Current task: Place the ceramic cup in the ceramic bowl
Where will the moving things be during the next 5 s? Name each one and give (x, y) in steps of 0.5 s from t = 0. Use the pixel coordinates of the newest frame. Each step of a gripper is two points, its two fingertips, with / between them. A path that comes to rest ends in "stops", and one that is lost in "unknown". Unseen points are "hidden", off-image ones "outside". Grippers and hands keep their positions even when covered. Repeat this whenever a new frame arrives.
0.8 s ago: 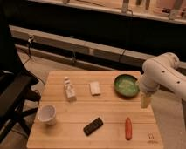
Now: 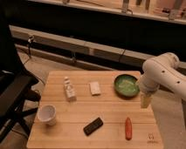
robot's right gripper: (143, 107)/(138, 86) (143, 107)/(138, 86) (143, 107)/(138, 86) (140, 106)/(135, 85) (140, 106)/(134, 85) (136, 105)/(129, 84) (130, 104)/(122, 84) (124, 104)/(112, 85) (115, 102)/(99, 86) (105, 100)/(87, 87) (101, 100)/(82, 87)

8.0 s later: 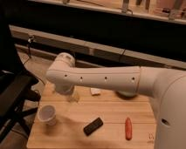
robot's right gripper: (77, 102)/(56, 94) (75, 102)/(54, 96) (74, 103)/(53, 98) (74, 105)/(52, 99) (73, 108)/(51, 104) (72, 110)/(51, 107) (71, 114)/(48, 113) stops

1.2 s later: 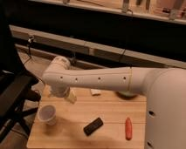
robot's right gripper: (73, 103)/(52, 98) (73, 106)/(52, 102) (73, 109)/(51, 105) (72, 112)/(50, 109) (70, 115)/(48, 116) (71, 114)/(49, 113) (70, 114)/(49, 113) (71, 114)/(49, 112) stops

